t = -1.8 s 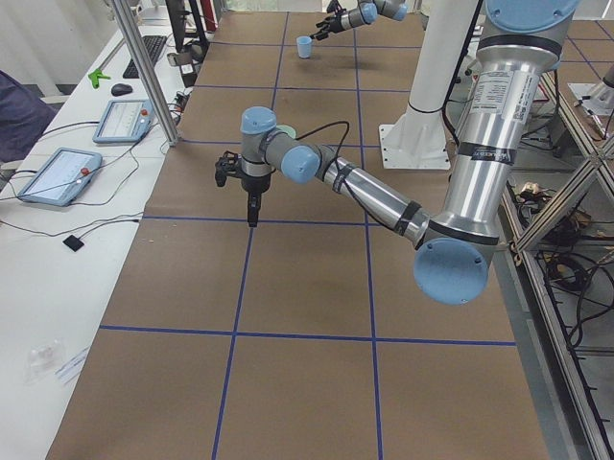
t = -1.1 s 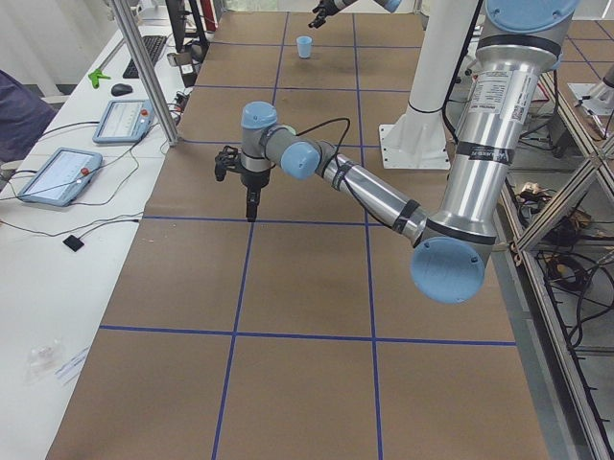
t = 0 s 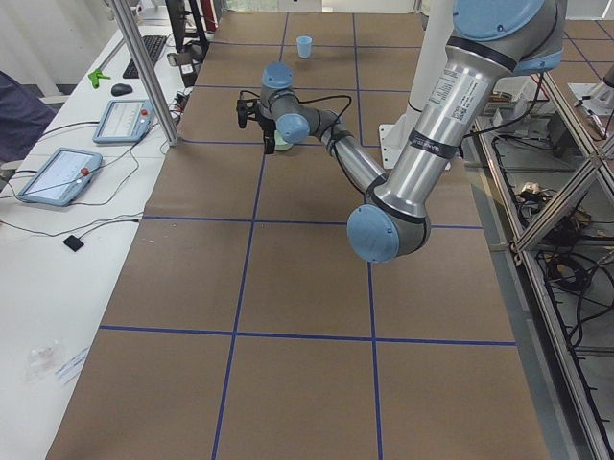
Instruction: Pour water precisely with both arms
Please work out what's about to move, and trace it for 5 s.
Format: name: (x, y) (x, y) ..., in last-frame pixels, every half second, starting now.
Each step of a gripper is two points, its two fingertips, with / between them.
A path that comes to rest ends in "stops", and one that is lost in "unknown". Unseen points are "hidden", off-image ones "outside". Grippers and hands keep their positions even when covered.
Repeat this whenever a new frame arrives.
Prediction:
pale green bowl: (280, 138) (280, 138) (280, 138) (280, 138) (280, 138) (280, 138) (280, 138) (279, 136) (276, 131) (274, 126) (272, 144)
robot's left gripper: (267, 153)/(265, 131) (279, 142)/(275, 121) (286, 143)/(282, 124) (285, 150)/(280, 131) (281, 154)/(277, 138) (283, 151)/(280, 139) (284, 150)/(282, 141) (284, 151)/(283, 143) (283, 146)/(283, 146) (278, 140)/(278, 140) (275, 143)/(275, 143)
robot's right gripper: (296, 1)/outside (295, 1)/outside (305, 4)/outside stops

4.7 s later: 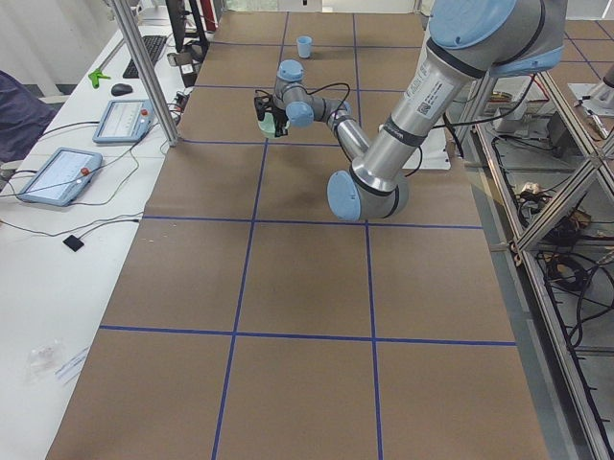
pale green bowl: (272, 125) (272, 156) (271, 188) (270, 220) (276, 231) (282, 241) (289, 239) (295, 236) (298, 236) stops
robot's left gripper: (277, 137)/(277, 137) (273, 153)/(273, 153) (268, 192)/(268, 192) (270, 231)/(270, 231) (281, 259)/(281, 258) (284, 255)/(284, 254) (290, 250)/(289, 250) (296, 249)/(296, 248) (300, 251)/(300, 247) (299, 259)/(298, 234) (274, 273)/(277, 247)

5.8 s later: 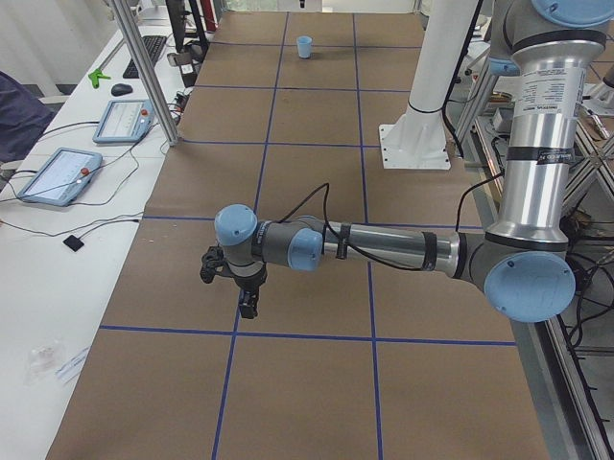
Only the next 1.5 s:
robot's left gripper: (254, 314)/(261, 283) (256, 326)/(263, 294) (252, 343)/(262, 310) (257, 347)/(266, 314)

